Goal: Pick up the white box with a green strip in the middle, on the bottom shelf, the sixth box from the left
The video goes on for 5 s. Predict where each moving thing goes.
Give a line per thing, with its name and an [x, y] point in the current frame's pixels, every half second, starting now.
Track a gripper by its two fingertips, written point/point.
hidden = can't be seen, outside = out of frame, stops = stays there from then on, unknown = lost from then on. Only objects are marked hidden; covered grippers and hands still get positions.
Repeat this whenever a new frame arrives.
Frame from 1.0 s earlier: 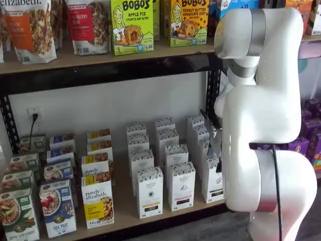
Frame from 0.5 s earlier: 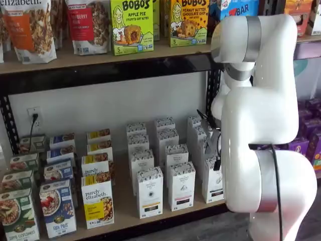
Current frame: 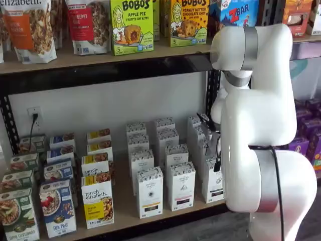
white box with green strip: [215, 180] [215, 180] [215, 180] [215, 180] [215, 180] [215, 181] [215, 181] [216, 184] [219, 189] [223, 191] [224, 189]
robot gripper: [217, 172]/[233, 169] [217, 173]/[233, 170] [218, 175]/[233, 172] [218, 176]/[232, 174] [218, 177]/[230, 173] [217, 176]/[226, 172] [216, 177]/[226, 173] [217, 179]/[227, 175] [221, 184]/[231, 180] [226, 184]/[236, 180] [228, 181]/[237, 177]

